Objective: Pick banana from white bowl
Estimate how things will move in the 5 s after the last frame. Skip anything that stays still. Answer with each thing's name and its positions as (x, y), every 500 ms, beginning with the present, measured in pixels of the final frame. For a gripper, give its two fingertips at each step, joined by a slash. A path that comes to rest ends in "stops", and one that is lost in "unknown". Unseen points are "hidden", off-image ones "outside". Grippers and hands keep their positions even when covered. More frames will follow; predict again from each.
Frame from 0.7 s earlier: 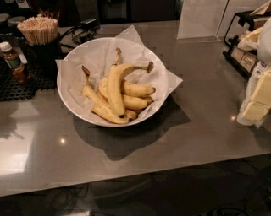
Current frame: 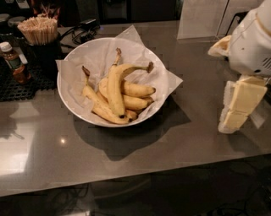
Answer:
yellow banana with long stem: (118, 84) (118, 84) (118, 84) (118, 84) (118, 84) (118, 84) (118, 84) (118, 84) (117, 85) (115, 87) (111, 86)
robot gripper: (209, 54)/(224, 131) (155, 63)/(186, 135) (102, 73)/(148, 138) (103, 46)/(141, 109) (103, 30)/(139, 94) (102, 39)/(141, 98) (95, 54)/(138, 103) (88, 71)/(135, 111) (90, 83)/(129, 115) (94, 91)/(120, 111) (95, 88)/(108, 101)

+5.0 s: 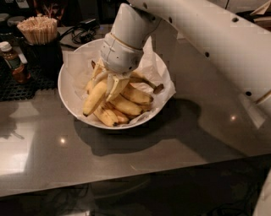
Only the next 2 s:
yellow banana with long stem: (111, 86) (111, 79) (104, 69) (99, 65) (105, 76)
robot gripper: (95, 88)/(108, 101) (96, 80)/(108, 94) (89, 69)/(101, 84) (84, 65)/(96, 80) (94, 74)/(104, 90)

